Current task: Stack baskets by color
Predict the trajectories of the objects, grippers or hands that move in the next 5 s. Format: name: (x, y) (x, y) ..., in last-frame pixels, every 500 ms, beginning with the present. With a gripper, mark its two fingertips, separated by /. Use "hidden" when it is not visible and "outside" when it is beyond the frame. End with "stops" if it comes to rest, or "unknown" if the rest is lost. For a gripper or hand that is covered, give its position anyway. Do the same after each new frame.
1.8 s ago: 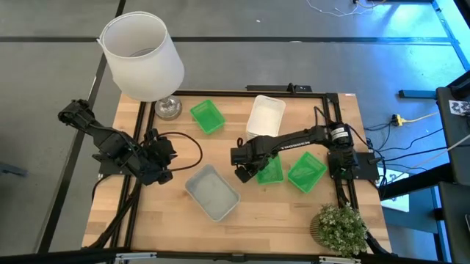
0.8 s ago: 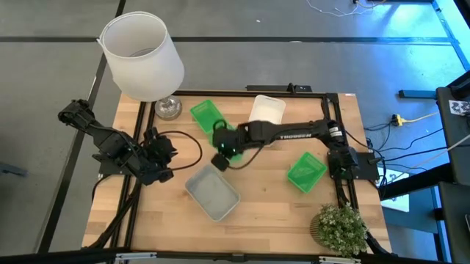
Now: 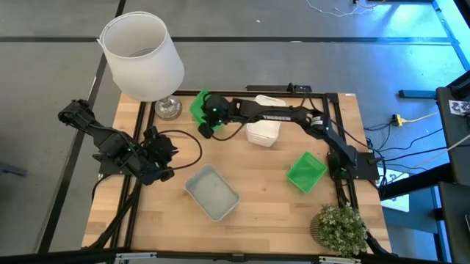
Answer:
green plastic basket: (206, 109) (211, 123) (215, 130) stops
green plastic basket: (207, 117) (210, 120) (215, 129) stops
green plastic basket: (307, 172) (307, 172) (307, 172) (307, 172) (307, 172) (307, 172) (307, 172) (307, 173) (304, 172) (292, 166) (279, 159)
robot's right gripper: (202, 117)/(202, 117) (208, 128)/(208, 128) (214, 135)/(214, 134) (211, 140)/(213, 137) (225, 155)/(226, 151) (256, 159)/(257, 155) (298, 177)/(300, 174) (293, 179)/(295, 177) (293, 184)/(295, 181) (289, 184)/(291, 182) (278, 185)/(278, 185)

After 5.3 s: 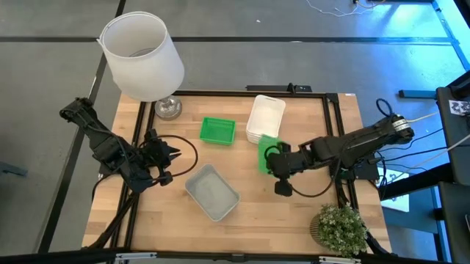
green plastic basket: (271, 155) (233, 128) (212, 126) (213, 130) (216, 128) (219, 125) (223, 123) (225, 126) (224, 128) (221, 130) (219, 131)
robot's right gripper: (269, 174)/(269, 174) (239, 148)/(239, 148) (221, 140)/(221, 140) (223, 143)/(223, 143) (224, 136)/(224, 136) (226, 133)/(226, 133) (233, 135)/(233, 135) (240, 140)/(240, 140) (236, 139)/(234, 138) stops

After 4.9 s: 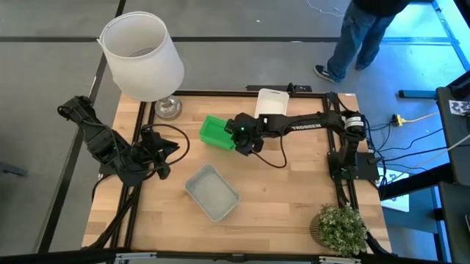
robot's left gripper: (179, 145)/(180, 148) (179, 145)/(180, 148) (179, 145)/(180, 148) (179, 145)/(180, 148) (179, 145)/(180, 148) (179, 145)/(180, 148) (178, 155)/(179, 158) (178, 166)/(178, 166) (167, 176)/(167, 176) (162, 179)/(162, 179) (167, 182)/(167, 182)
robot's right gripper: (233, 140)/(231, 139) (234, 138)/(232, 136) (233, 139)/(232, 138) (234, 134)/(231, 131) (235, 127)/(233, 123) (230, 139)/(228, 135) (228, 151)/(227, 147) (241, 155)/(241, 155) (285, 166)/(285, 166) (302, 163)/(302, 163) (310, 156)/(310, 156)

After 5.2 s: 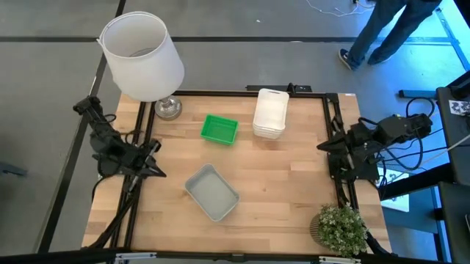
robot's left gripper: (166, 177)/(166, 177) (164, 164)/(164, 164) (165, 162)/(165, 162) (168, 164)/(168, 164) (179, 169)/(179, 169) (180, 155)/(180, 155) (179, 149)/(180, 149) stops
robot's right gripper: (316, 149)/(316, 149) (319, 145)/(319, 145) (323, 141)/(323, 141) (308, 151)/(308, 151) (297, 159)/(297, 159) stops

